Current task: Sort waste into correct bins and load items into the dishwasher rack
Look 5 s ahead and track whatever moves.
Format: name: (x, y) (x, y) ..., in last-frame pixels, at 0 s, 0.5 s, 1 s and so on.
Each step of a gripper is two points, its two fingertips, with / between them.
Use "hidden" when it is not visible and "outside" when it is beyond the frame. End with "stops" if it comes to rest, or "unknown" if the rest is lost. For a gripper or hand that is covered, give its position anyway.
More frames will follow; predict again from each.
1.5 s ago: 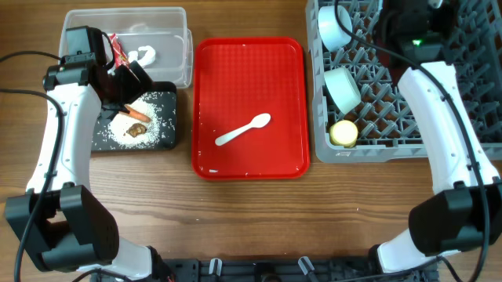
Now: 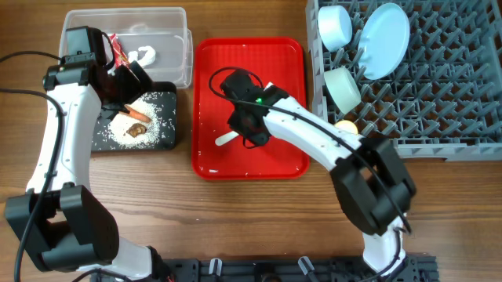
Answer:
white plastic spoon: (245, 128) (241, 122) (245, 115) (288, 115) (332, 115) (366, 115) stops
robot's left gripper: (119, 109)/(150, 85) (119, 109)/(150, 85) (119, 109)/(150, 85) (119, 109)/(150, 85) (119, 109)/(150, 85) (119, 109)/(150, 85) (120, 109)/(150, 85) (120, 109)/(150, 85) (138, 75)/(175, 66) (143, 141)/(182, 143) (136, 149)/(176, 150)
robot's right gripper: (242, 127)/(251, 133) (247, 120)/(247, 120) (264, 78)/(264, 78) (388, 84)/(389, 84) (362, 85)/(404, 88) (377, 59)/(426, 60) (347, 145)/(388, 138) (344, 148)/(385, 140) stops

